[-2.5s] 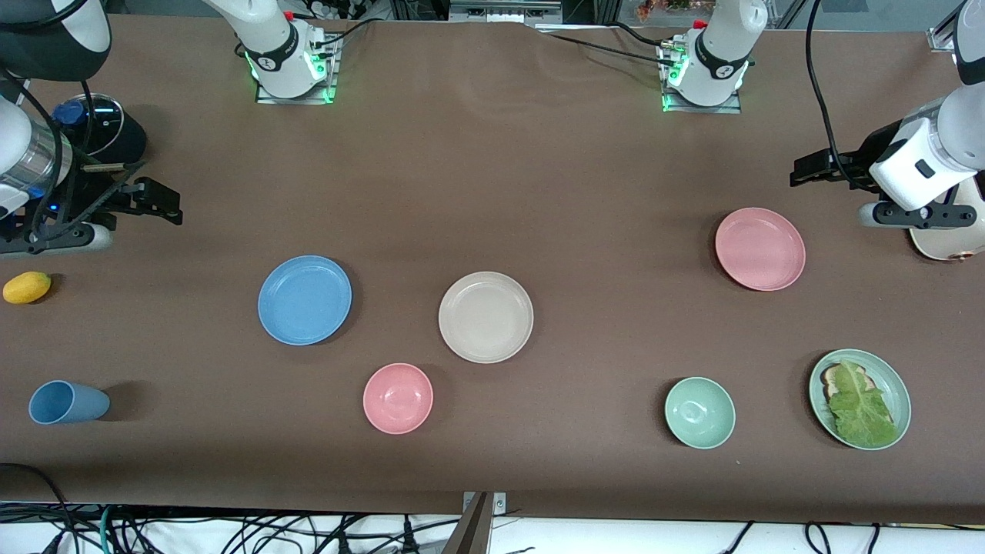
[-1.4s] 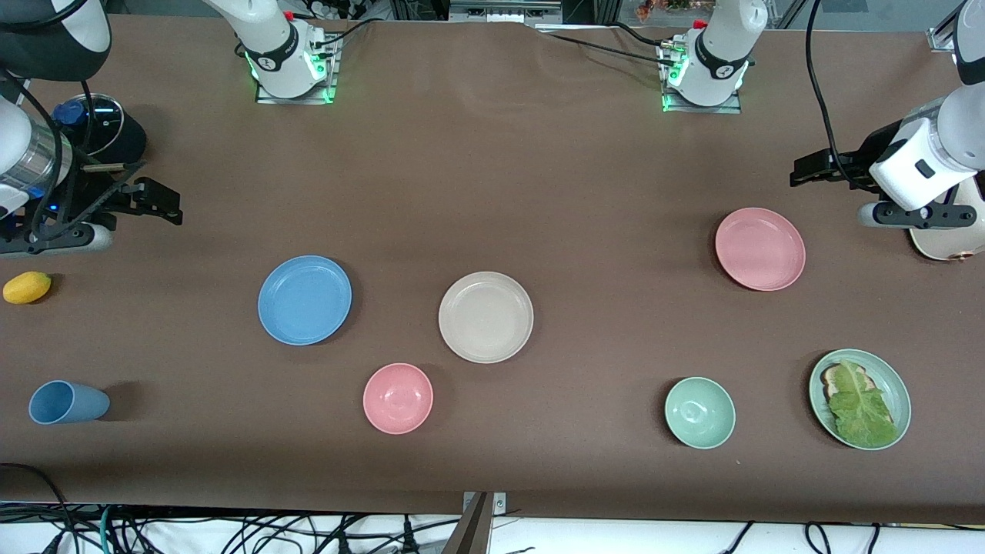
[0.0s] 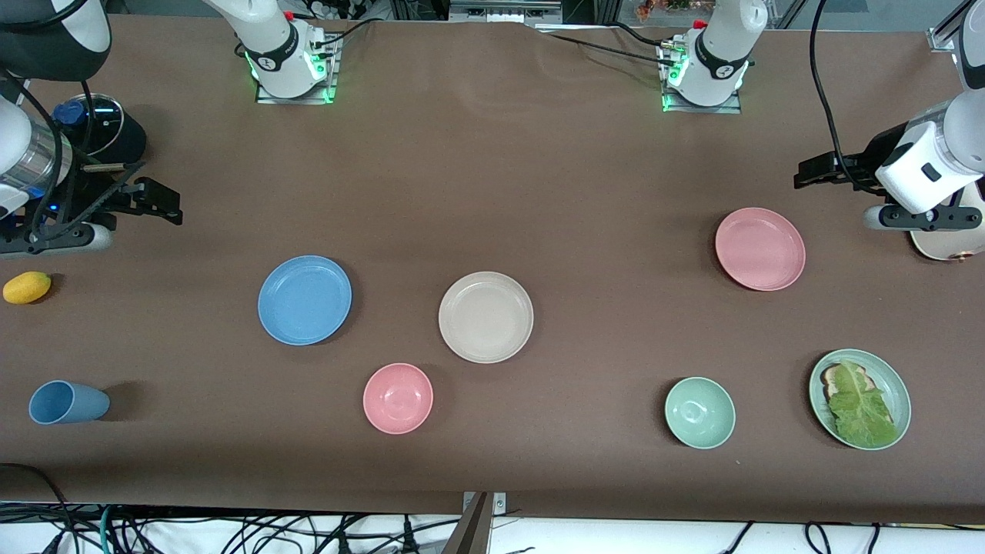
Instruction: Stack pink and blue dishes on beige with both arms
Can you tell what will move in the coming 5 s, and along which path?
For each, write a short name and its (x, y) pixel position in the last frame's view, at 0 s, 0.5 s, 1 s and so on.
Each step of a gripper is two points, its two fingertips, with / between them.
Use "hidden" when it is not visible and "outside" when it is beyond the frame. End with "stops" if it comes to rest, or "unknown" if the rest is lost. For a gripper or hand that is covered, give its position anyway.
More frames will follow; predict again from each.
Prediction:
robot's left gripper: (796, 182)/(851, 184) (799, 185)/(852, 186) (808, 190)/(861, 189) (837, 214)/(873, 206) (801, 235)/(831, 227) (802, 237)/(845, 244) (817, 252)/(857, 262) (809, 231)/(843, 241) (797, 232)/(827, 242) (789, 240)/(817, 250) (784, 243)/(810, 252)
robot's right gripper: (117, 224)/(177, 219) (117, 224)/(177, 219) (117, 225)/(177, 220) (117, 225)/(177, 220) (117, 225)/(177, 220) (115, 227)/(176, 222) (113, 237)/(174, 232) (114, 256)/(175, 251) (123, 272)/(182, 269) (141, 281)/(197, 278) (183, 297)/(234, 293)

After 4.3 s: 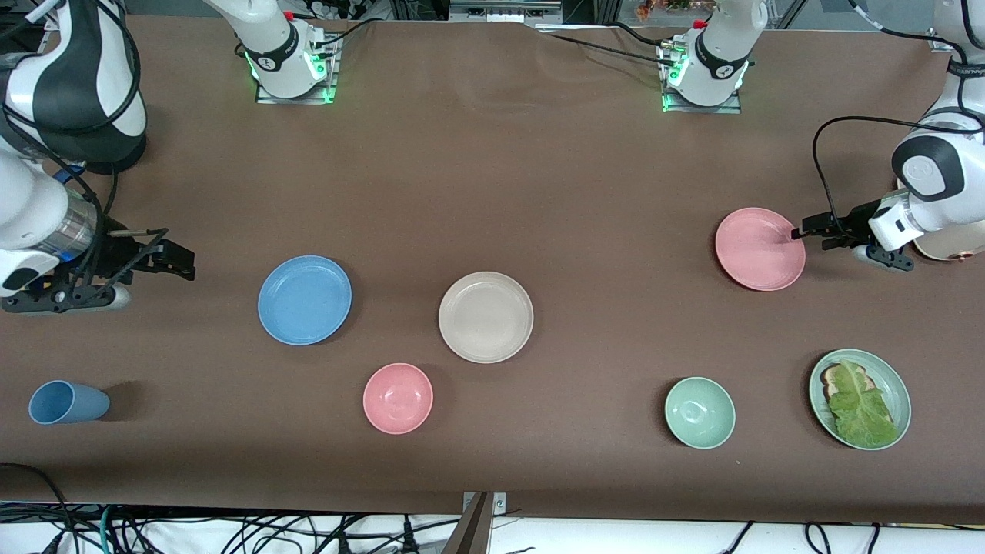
pink plate: (760, 249) (760, 249) (760, 249) (754, 245) (751, 253) (689, 277) (608, 279) (537, 282) (515, 293) (494, 303) (486, 310)
blue plate: (305, 300) (305, 300) (305, 300) (305, 300) (305, 300) (305, 300) (303, 298) (303, 298) (307, 302) (312, 306) (341, 309)
robot's left gripper: (793, 236)/(822, 245) (786, 242)/(813, 252) (786, 246)/(801, 252) (791, 250)/(793, 251) (791, 258)/(793, 259) (731, 283)/(732, 283) (649, 281)/(650, 281) (577, 274)/(579, 274) (537, 288)/(539, 288) (527, 292)/(529, 292) (522, 297)/(534, 294)
robot's right gripper: (133, 278)/(189, 275) (167, 289)/(220, 284) (195, 306)/(244, 302) (229, 309)/(273, 305) (235, 302)/(277, 299) (239, 300)/(274, 297) (250, 300)/(263, 299) (256, 301)/(258, 300) (248, 305)/(250, 305) (250, 314)/(252, 314) (278, 313)/(280, 313)

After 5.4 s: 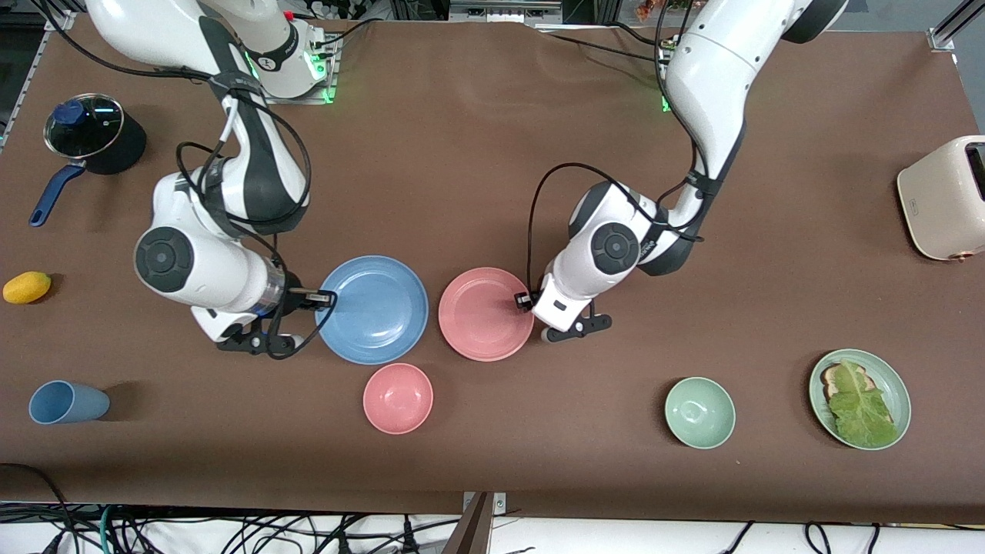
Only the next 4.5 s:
blue plate: (371, 309) (428, 303) (469, 302) (481, 304) (483, 307) stops
robot's left gripper: (524, 307)/(545, 302) (589, 299)/(614, 296) (688, 301)/(716, 304) (777, 285)/(812, 289) (825, 236)/(886, 242) (830, 147)/(897, 154) (814, 140)/(878, 147) (806, 142)/(865, 146) (820, 149)/(877, 154) (820, 151)/(876, 156)
robot's right gripper: (319, 305)/(321, 305) (379, 292)/(382, 293) (428, 287)/(430, 287) (433, 291)/(435, 292) (428, 294)/(441, 298) (356, 307)/(394, 315) (242, 276)/(295, 278) (178, 214)/(236, 213) (152, 183)/(213, 180) (148, 186)/(209, 184)

